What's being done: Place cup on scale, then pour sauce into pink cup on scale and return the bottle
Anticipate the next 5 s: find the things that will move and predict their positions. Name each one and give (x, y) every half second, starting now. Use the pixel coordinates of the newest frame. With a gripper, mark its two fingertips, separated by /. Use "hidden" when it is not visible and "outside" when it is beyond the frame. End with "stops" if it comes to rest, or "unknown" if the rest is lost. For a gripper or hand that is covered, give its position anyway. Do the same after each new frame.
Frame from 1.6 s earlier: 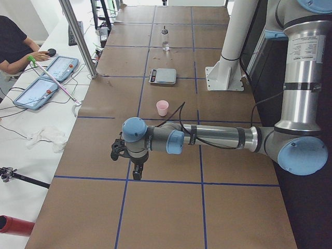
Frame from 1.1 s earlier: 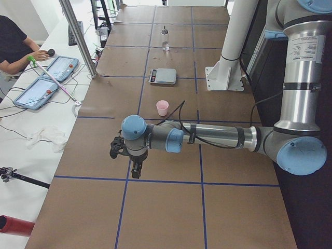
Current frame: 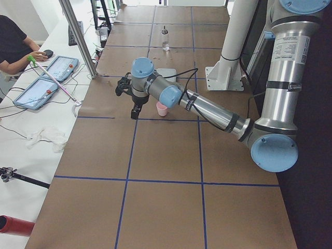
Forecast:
pink cup: (162, 108) (162, 108) (162, 108) (162, 108) (162, 108) (162, 108) (162, 108) (162, 108) (161, 100) (159, 88) (161, 75)
black computer mouse: (48, 53) (48, 52) (47, 52) (45, 51) (43, 51) (42, 51) (44, 53) (43, 52) (42, 51) (41, 51) (45, 52)
robot's left gripper: (136, 118)/(143, 104) (151, 110)/(153, 96) (160, 109)/(159, 97) (165, 113)/(164, 102) (167, 114)/(166, 103) (167, 115)/(165, 104) (166, 116)/(165, 106) (165, 115)/(165, 107) (164, 109)/(164, 109) (161, 95)/(161, 95) (164, 72)/(164, 72)

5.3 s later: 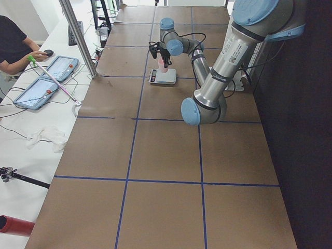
robot's left gripper: (166, 68)/(166, 67) (165, 68)/(165, 68) (165, 70)/(165, 70) (167, 71)/(167, 70) (167, 73)/(166, 71) (169, 73)/(165, 65) (165, 70)/(162, 60) (155, 73)/(153, 62) (152, 75)/(151, 64) (151, 79)/(151, 68) (146, 96)/(149, 86)
robot's right gripper: (157, 6)/(158, 3) (157, 6)/(158, 3) (157, 5)/(158, 2) (157, 5)/(158, 2) (157, 5)/(158, 2) (156, 4)/(158, 1) (160, 0)/outside (168, 6)/(170, 3) (172, 20)/(175, 17) (174, 29)/(175, 25) (172, 33)/(173, 27)

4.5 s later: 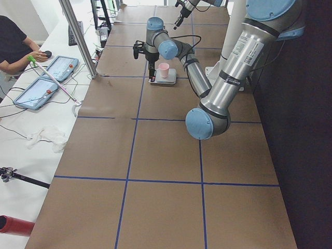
clear glass sauce bottle: hidden hidden (165, 39) (165, 39) (165, 39) (165, 39) (165, 39) (164, 38) (163, 36) (161, 34) (159, 34)
robot's left gripper: (151, 79)/(151, 68) (146, 97)/(149, 86) (138, 116)/(145, 106) (133, 125)/(141, 115) (132, 126)/(140, 115) (132, 126)/(140, 115) (132, 125)/(140, 114) (132, 124)/(140, 114) (132, 123)/(139, 113) (133, 124)/(140, 114) (130, 130)/(140, 120)
robot's right gripper: (174, 29)/(175, 25) (172, 33)/(173, 27) (170, 38)/(170, 32) (168, 42)/(169, 36) (168, 44)/(169, 38) (167, 45)/(167, 38) (166, 44)/(166, 37) (164, 44)/(164, 39) (162, 41)/(161, 36) (161, 39)/(160, 34) (158, 39)/(156, 33)

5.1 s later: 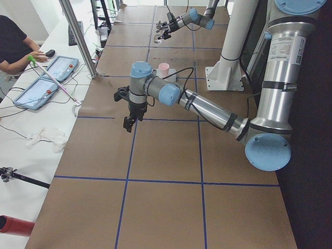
clear glass sauce bottle: (158, 34) (157, 34) (155, 33) (155, 36) (155, 39) (156, 41) (156, 43) (156, 41) stops
robot's left gripper: (129, 132)/(140, 122) (127, 158)/(137, 142) (129, 167)/(138, 151) (129, 169)/(138, 152) (128, 170)/(137, 154) (128, 171)/(137, 154) (127, 173)/(136, 156) (127, 175)/(135, 158) (125, 178)/(134, 161) stops
robot's right gripper: (158, 39)/(156, 33) (155, 38)/(153, 30) (154, 38)/(152, 29) (155, 43)/(153, 35) (154, 45)/(153, 37) (154, 43)/(153, 36) (154, 46)/(153, 39) (153, 44)/(152, 38) (153, 42)/(152, 37) (153, 40)/(152, 35) (152, 38)/(151, 35)

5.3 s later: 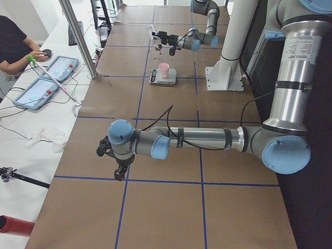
clear glass sauce bottle: (155, 38) (156, 39) (156, 41) (156, 42) (156, 40) (157, 39) (159, 39) (160, 39) (160, 38) stops
robot's left gripper: (123, 177)/(132, 160) (122, 176)/(131, 159) (121, 175)/(130, 158) (121, 175)/(130, 158) (121, 175)/(130, 158) (121, 174)/(130, 158) (120, 174)/(130, 158) (119, 173)/(129, 156) (118, 171)/(128, 154) stops
robot's right gripper: (152, 39)/(152, 35) (153, 40)/(152, 35) (153, 43)/(153, 37) (154, 45)/(153, 38) (155, 45)/(154, 37) (157, 44)/(155, 35) (158, 45)/(157, 37) (157, 44)/(158, 38) (158, 42)/(159, 37) (159, 41)/(161, 37) (161, 41)/(164, 37)

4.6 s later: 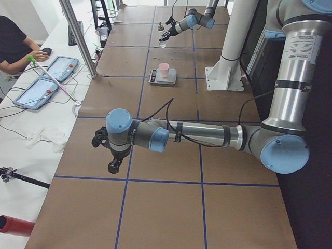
robot's right gripper: (160, 41)/(162, 37) (162, 42)/(164, 37) (163, 42)/(165, 38) (163, 43)/(165, 39) (163, 44)/(166, 38) (164, 44)/(167, 38) (169, 42)/(172, 35) (176, 35)/(178, 27) (176, 24)/(177, 15) (171, 10)/(171, 2) (163, 1)/outside

